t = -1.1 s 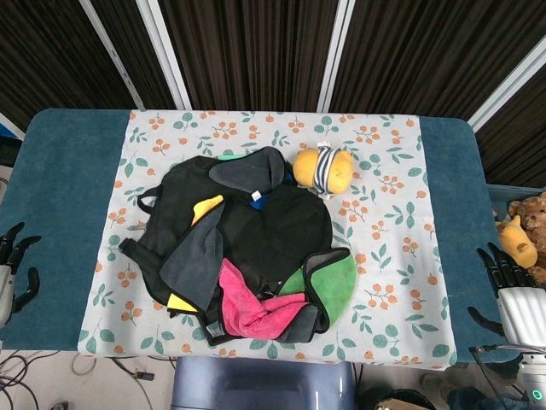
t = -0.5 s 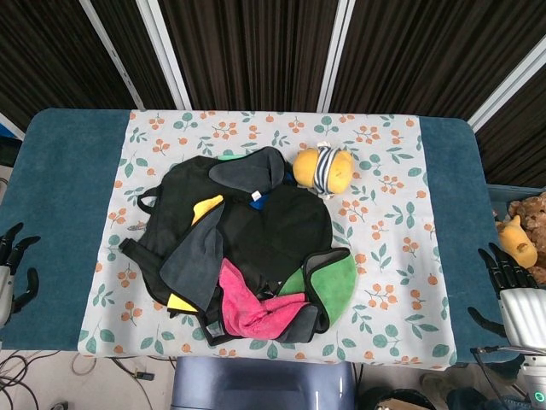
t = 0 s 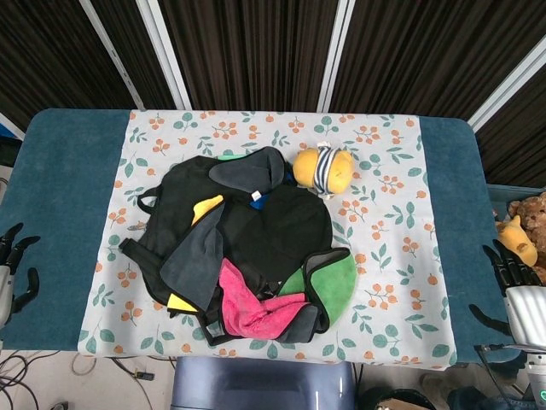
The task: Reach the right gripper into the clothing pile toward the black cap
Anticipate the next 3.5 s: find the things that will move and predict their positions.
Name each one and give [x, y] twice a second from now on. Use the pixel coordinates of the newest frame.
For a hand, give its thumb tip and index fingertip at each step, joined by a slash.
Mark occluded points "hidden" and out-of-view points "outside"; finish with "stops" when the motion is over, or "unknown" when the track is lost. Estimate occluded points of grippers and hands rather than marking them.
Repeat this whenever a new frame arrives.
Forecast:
black cap: [285, 232] [285, 232] [285, 232] [285, 232] [284, 235] [282, 243] [286, 245] [303, 228]
right hand: [470, 306]/[483, 246] [423, 273]/[422, 213] [362, 236]/[346, 178] [328, 232]/[307, 176] [313, 233]/[295, 189] [307, 236]/[293, 202] [315, 238]/[302, 213] [333, 225]/[320, 201]

